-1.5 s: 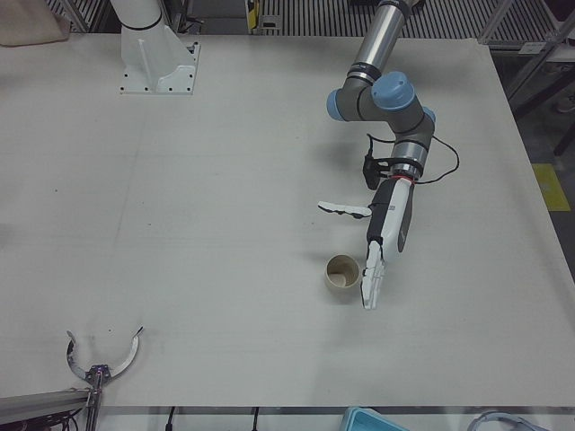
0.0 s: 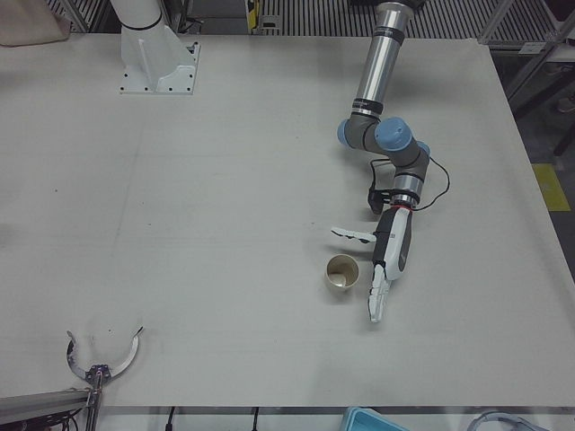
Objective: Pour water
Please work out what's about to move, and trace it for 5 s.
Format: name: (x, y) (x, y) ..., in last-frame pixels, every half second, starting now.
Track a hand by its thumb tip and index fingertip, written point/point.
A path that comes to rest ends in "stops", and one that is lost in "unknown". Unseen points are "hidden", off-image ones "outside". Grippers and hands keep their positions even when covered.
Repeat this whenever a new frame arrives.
beige cup: (342, 273) (342, 273) (342, 273) (341, 273) (338, 273) (336, 269) (334, 264) (334, 256) (338, 245) (342, 234) (346, 232)
five-fingered robot hand: (332, 230)/(375, 321) (328, 234)/(370, 322) (324, 239)/(365, 324) (319, 243)/(352, 319) (314, 248)/(331, 308) (312, 249)/(327, 297) (309, 249)/(325, 287) (310, 245)/(325, 276) (313, 234)/(330, 265) (317, 224)/(334, 254) (321, 223)/(337, 252)

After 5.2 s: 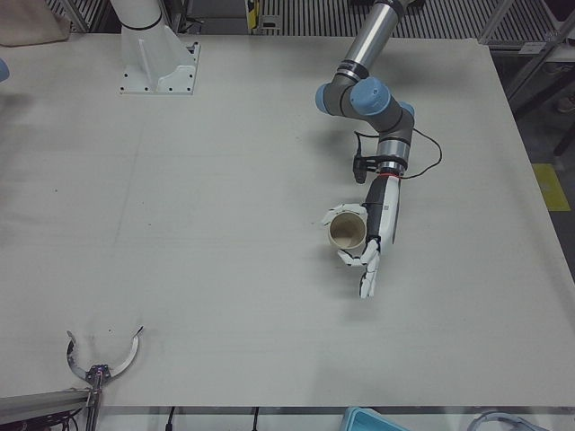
beige cup: (347, 232) (351, 230) (354, 229) (356, 229) (354, 229) (338, 231) (207, 215) (109, 193) (82, 172) (56, 150) (49, 147)
five-fingered robot hand: (323, 223)/(339, 251) (327, 221)/(343, 250) (330, 221)/(346, 249) (331, 221)/(347, 249) (330, 221)/(345, 249) (315, 223)/(329, 252) (193, 202)/(195, 237) (101, 177)/(94, 217) (78, 157)/(67, 195) (55, 136)/(39, 173) (48, 133)/(31, 172)

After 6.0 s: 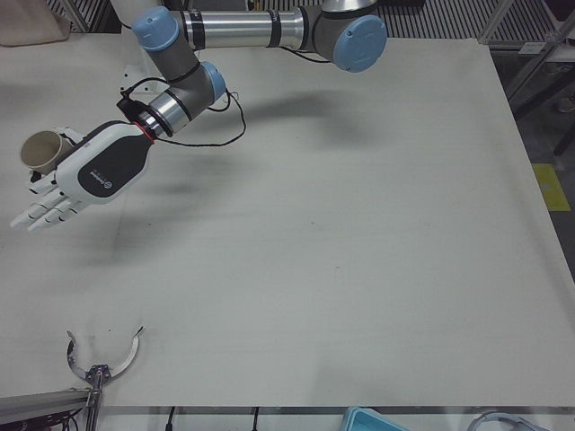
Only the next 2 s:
beige cup: (48, 154) (168, 203) (286, 229) (398, 241) (405, 246)
five-fingered robot hand: (45, 137)/(29, 182) (153, 189)/(154, 227) (266, 219)/(277, 251) (375, 235)/(392, 262) (385, 239)/(399, 268)

